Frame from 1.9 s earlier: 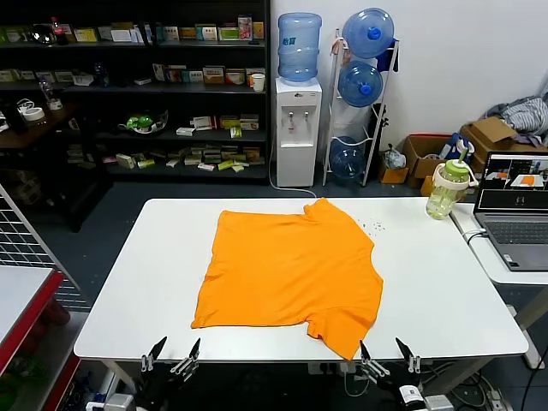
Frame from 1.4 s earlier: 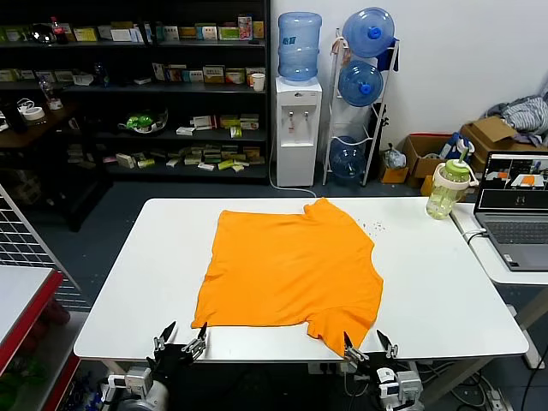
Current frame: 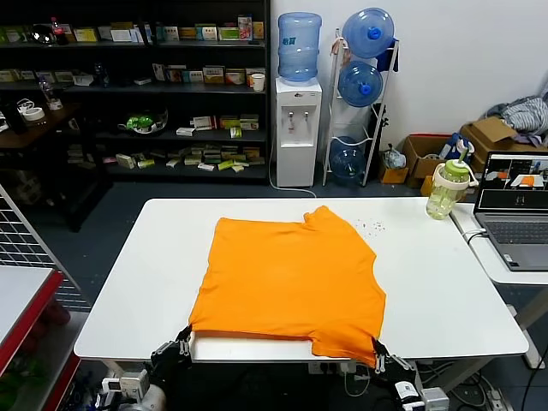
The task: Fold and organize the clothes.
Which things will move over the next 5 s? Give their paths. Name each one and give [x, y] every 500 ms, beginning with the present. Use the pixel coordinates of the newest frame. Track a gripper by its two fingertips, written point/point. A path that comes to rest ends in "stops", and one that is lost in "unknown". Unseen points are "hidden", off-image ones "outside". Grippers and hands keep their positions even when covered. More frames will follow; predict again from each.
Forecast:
orange T-shirt: [292, 282] [291, 273] [290, 265] [289, 261] [289, 261] [289, 261] [289, 261] [290, 270] [291, 280] [293, 296] [294, 301]
robot's left gripper: [189, 323]/[191, 323] [192, 313]/[194, 313] [193, 282]/[195, 282] [193, 270]/[201, 269] [180, 286]/[207, 285] [184, 298]/[214, 295] [188, 298]/[210, 296] [197, 297]/[201, 296] [187, 296]/[189, 296] [188, 323]/[190, 322] [176, 320]/[194, 319]
robot's right gripper: [377, 340]/[374, 340] [376, 309]/[374, 309] [365, 264]/[362, 264] [358, 248]/[347, 248] [386, 266]/[358, 269] [387, 291]/[358, 296] [384, 298]/[370, 301] [379, 298]/[377, 298] [388, 311]/[386, 311] [401, 346]/[398, 347] [418, 316]/[395, 319]

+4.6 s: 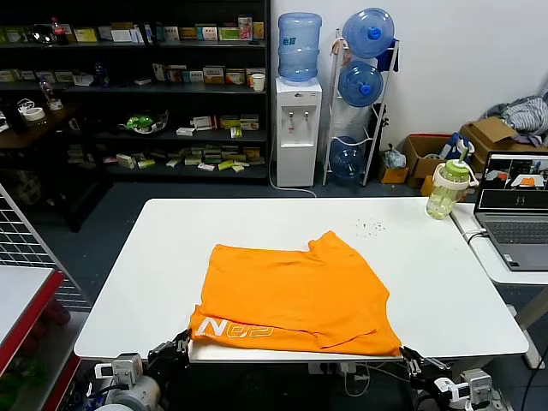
orange T-shirt: [294, 301] [294, 301] [294, 301] [294, 301] [294, 301] [294, 300] [294, 299] [293, 301] [293, 315] stops
robot's left gripper: [188, 327]/[191, 326] [174, 307]/[196, 306] [185, 246]/[212, 243] [200, 242]/[225, 241] [210, 244]/[234, 244] [220, 245]/[229, 245] [220, 242]/[222, 242] [212, 251]/[213, 251] [208, 281]/[210, 281] [201, 300]/[214, 302] [193, 311]/[223, 314]
robot's right gripper: [408, 348]/[401, 349] [416, 299]/[390, 301] [376, 230]/[349, 229] [352, 234]/[327, 234] [345, 243]/[324, 242] [335, 244]/[329, 244] [335, 233]/[333, 233] [356, 249]/[354, 249] [367, 277]/[365, 278] [378, 290]/[362, 292] [392, 296]/[361, 299]

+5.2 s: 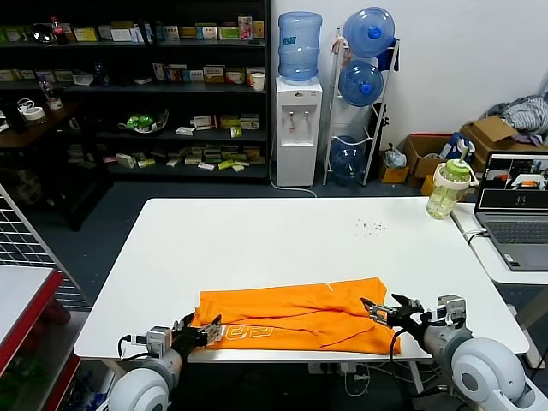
orange T-shirt: [295, 318] [289, 318] [279, 318] [214, 311] [200, 310] [219, 312] [224, 313] [224, 313] [223, 313] [223, 313] [218, 312]
robot's left gripper: [193, 312]/[222, 314] [199, 316]/[210, 317] [193, 312]/[195, 312] [129, 287]/[132, 287] [104, 277]/[107, 277] [197, 294]/[200, 294] [235, 294]/[238, 293] [221, 290]/[241, 286] [161, 295]/[189, 294] [163, 300]/[188, 302] [177, 299]/[194, 302]
robot's right gripper: [393, 297]/[362, 301] [393, 300]/[362, 303] [397, 292]/[366, 294] [414, 286]/[383, 288] [418, 288]/[387, 291] [414, 285]/[383, 288] [412, 285]/[380, 289] stops

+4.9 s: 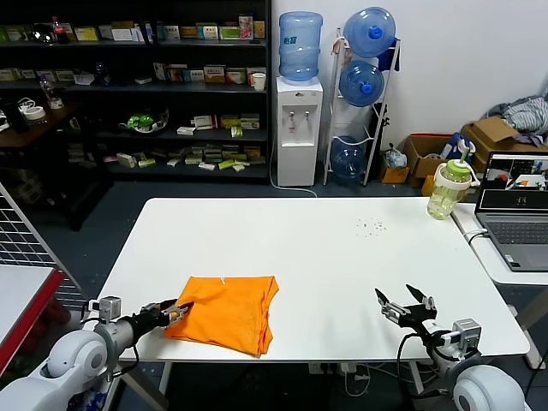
orange T-shirt: [223, 313] [198, 307] [172, 300] [148, 295] [134, 291] [217, 292] [273, 285] [284, 287] [293, 289] stops
robot's left gripper: [174, 300]/[193, 303] [186, 299]/[192, 300] [178, 290]/[180, 290] [95, 274]/[97, 275] [109, 266]/[112, 266] [238, 274]/[240, 273] [309, 268]/[311, 268] [323, 262]/[332, 259] [222, 252]/[246, 245] [173, 271]/[204, 273] [163, 287]/[197, 291]
robot's right gripper: [408, 287]/[377, 290] [408, 287]/[377, 291] [406, 284]/[375, 288] [402, 279]/[371, 283] [402, 279]/[371, 283] [417, 288]/[384, 290] [425, 291]/[391, 292] [427, 282]/[393, 284] [441, 275]/[406, 278] [445, 288]/[409, 292] [451, 289]/[413, 294]

